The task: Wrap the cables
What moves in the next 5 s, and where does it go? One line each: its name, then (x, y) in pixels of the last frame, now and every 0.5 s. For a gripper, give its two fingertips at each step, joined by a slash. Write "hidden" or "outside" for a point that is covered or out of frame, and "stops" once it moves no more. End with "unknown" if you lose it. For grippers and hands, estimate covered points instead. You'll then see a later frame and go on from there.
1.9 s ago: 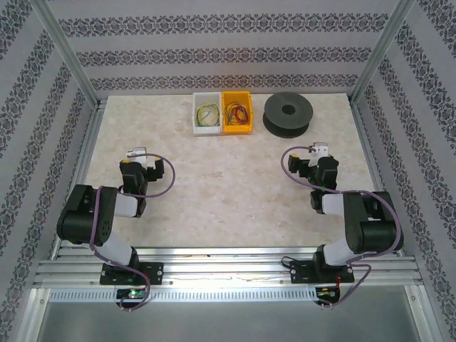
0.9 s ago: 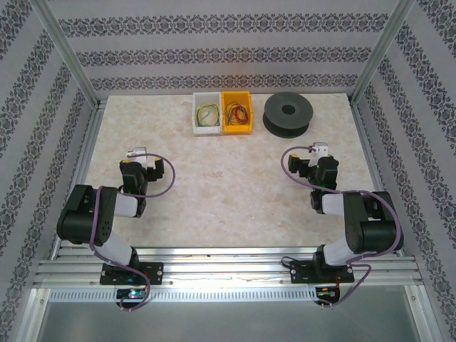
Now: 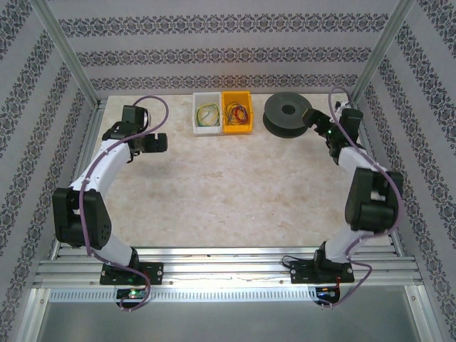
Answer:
dark grey spool: (287, 114) (287, 114) (283, 112) (282, 114) (286, 120) (228, 157) (219, 168) (218, 173) stops
robot's left gripper: (135, 144)/(161, 143) (137, 150)/(163, 150) (137, 150)/(162, 150) (135, 150)/(161, 150) (134, 150)/(160, 150) (135, 151)/(161, 151) stops
robot's right gripper: (307, 113)/(324, 123) (300, 109)/(308, 121) (300, 107)/(304, 115) (302, 106)/(302, 106) (304, 112)/(304, 112) (246, 144)/(246, 144) (237, 156)/(237, 156) (238, 163)/(242, 166) (234, 122)/(251, 126) (227, 114)/(243, 120) (226, 114)/(239, 120)

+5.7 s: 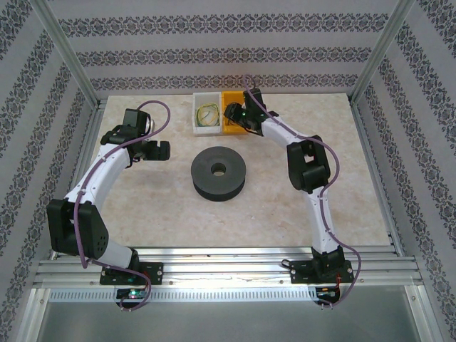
blue cable: (235, 113) (236, 113) (237, 113) (237, 113) (237, 113) (237, 113) (237, 113) (237, 113) (237, 113) (238, 112) (238, 99)
robot's right gripper: (227, 112)/(235, 117) (229, 114)/(239, 120) (231, 112)/(242, 118) (231, 110)/(242, 117) (231, 111)/(242, 117) (229, 112)/(241, 118) (229, 115)/(244, 123) (229, 112)/(240, 119) (230, 112)/(236, 116) (234, 114)/(234, 114) (235, 100)/(235, 100)

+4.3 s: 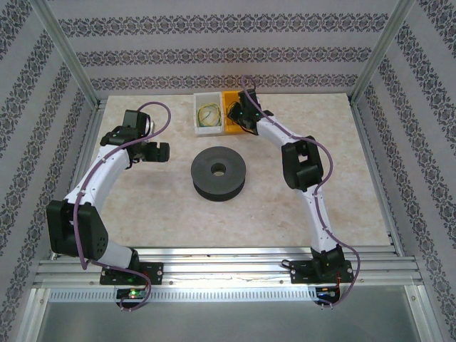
blue cable: (237, 113) (239, 110) (237, 81) (218, 113) (216, 136) (211, 140) (208, 135) (205, 133) (200, 133) stops
robot's left gripper: (137, 152)/(163, 154) (137, 152)/(163, 154) (137, 151)/(164, 152) (157, 127)/(180, 130) (177, 131)/(187, 141) (186, 135)/(191, 145) (187, 138)/(192, 146) (188, 138)/(193, 146) (189, 136)/(194, 144) (190, 136)/(193, 141) (190, 136)/(191, 137)
robot's right gripper: (233, 114)/(234, 114) (235, 112)/(235, 112) (235, 87)/(235, 87) (233, 111)/(233, 111) (236, 149)/(236, 149) (225, 150)/(224, 150) (224, 144)/(224, 144) (221, 139)/(221, 139) (214, 141)/(214, 141) (214, 142)/(214, 142) (218, 143)/(218, 143)

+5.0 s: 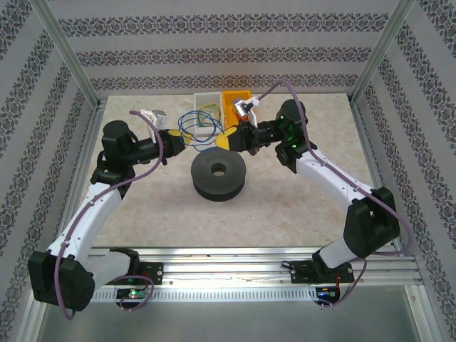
blue cable: (200, 130) (217, 125) (263, 110) (230, 134) (219, 130) (218, 131) (217, 131) (215, 131) (212, 133) (207, 131) (206, 131)
robot's left gripper: (191, 136)/(191, 137) (186, 135)/(187, 135) (184, 135)/(184, 135) (195, 129)/(206, 139) (199, 130)/(205, 137) (197, 138)/(204, 144) (198, 134)/(204, 141) (200, 130)/(205, 139) (202, 132)/(207, 142) (203, 133)/(205, 140) (202, 134)/(203, 137)
robot's right gripper: (217, 143)/(217, 143) (251, 135)/(251, 135) (276, 122)/(276, 122) (244, 137)/(244, 137) (237, 136)/(237, 136) (236, 136)/(236, 136) (233, 139)/(233, 139) (229, 142)/(229, 142) (224, 142)/(224, 142) (219, 144)/(219, 144) (216, 146)/(215, 146)

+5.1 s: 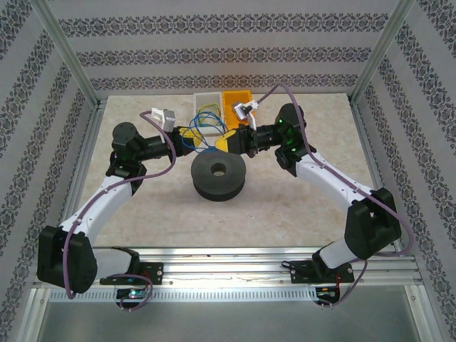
blue cable: (206, 131) (205, 131) (220, 124) (224, 115) (215, 113) (207, 112) (210, 113) (202, 120) (190, 127) (195, 131) (252, 144)
robot's left gripper: (202, 135)/(202, 137) (201, 136)/(201, 136) (197, 133)/(197, 133) (172, 123)/(172, 124) (119, 111)/(119, 111) (93, 95)/(94, 95) (82, 88)/(82, 87) (52, 83)/(53, 83) (19, 92)/(19, 92) outside outside
robot's right gripper: (216, 146)/(215, 146) (216, 145)/(216, 145) (246, 133)/(246, 133) (278, 123)/(278, 123) (292, 126)/(292, 126) (312, 130)/(312, 130) (336, 134)/(336, 134) (334, 154)/(334, 154) (346, 156)/(346, 156) (351, 158)/(352, 158) (356, 160)/(356, 160)

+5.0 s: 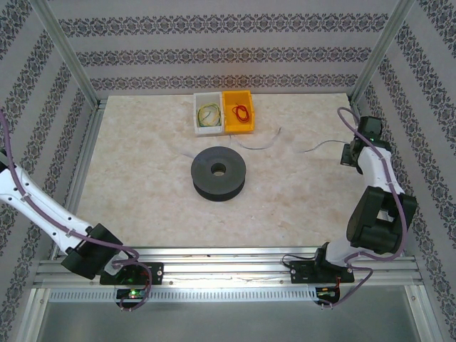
blue cable: (252, 144) (242, 135) (237, 138) (236, 136) (233, 134) (221, 125) (209, 116) (199, 123) (220, 129) (223, 134) (221, 133)
robot's left gripper: outside (58, 87)/(61, 85) (133, 131)/(154, 125) (140, 155)/(163, 160) (146, 162)/(161, 168) (150, 160)/(150, 160) (74, 112)/(75, 112) (50, 119)/(51, 118) (106, 118)/(106, 118) (138, 128)/(138, 128) (126, 125)/(127, 125)
robot's right gripper: (356, 160)/(356, 160) (340, 143)/(341, 143) (339, 139)/(339, 139) (335, 139)/(335, 139) (333, 139)/(333, 139) (333, 139)/(333, 139) (343, 146)/(343, 146) (343, 150)/(343, 150) (344, 146)/(344, 146) (315, 141)/(320, 142) (300, 130)/(319, 131)

